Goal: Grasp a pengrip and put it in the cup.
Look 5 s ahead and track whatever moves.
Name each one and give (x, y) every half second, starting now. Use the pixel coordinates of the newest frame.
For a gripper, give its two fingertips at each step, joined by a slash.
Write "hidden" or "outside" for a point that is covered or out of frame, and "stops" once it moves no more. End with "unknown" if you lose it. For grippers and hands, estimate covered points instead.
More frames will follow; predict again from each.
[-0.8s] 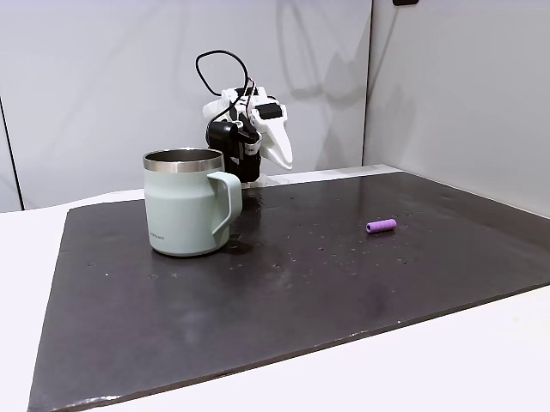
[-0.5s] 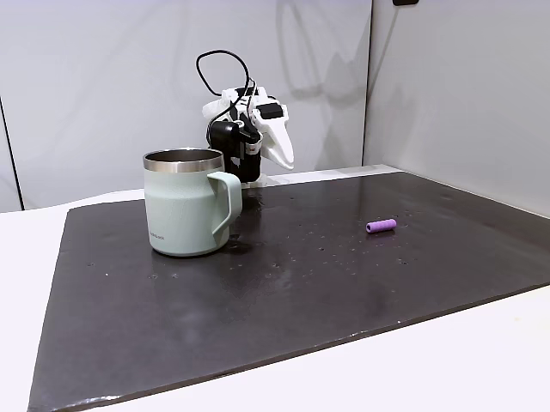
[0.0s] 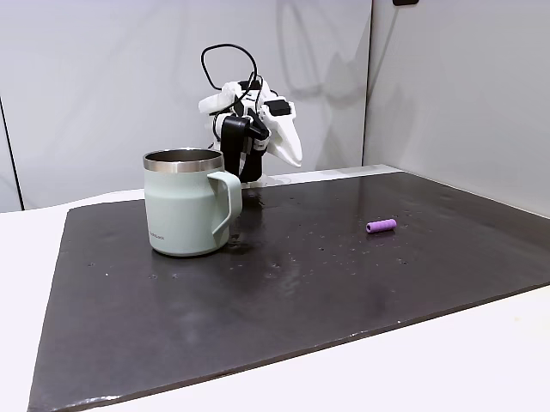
purple pen grip: (381, 226) (381, 226) (381, 226) (381, 226) (381, 226) (378, 224) (372, 196) (368, 133) (318, 92) (232, 79) (192, 86)
white robot gripper: (300, 162)/(297, 166) (322, 128)/(319, 132) (373, 125)/(350, 135) (397, 172)/(366, 172) (397, 212)/(369, 205) (388, 230)/(370, 221) (378, 198)/(370, 193) (376, 135)/(367, 130) (326, 93)/(319, 88) (239, 81)/(238, 76) (198, 87)/(199, 83)

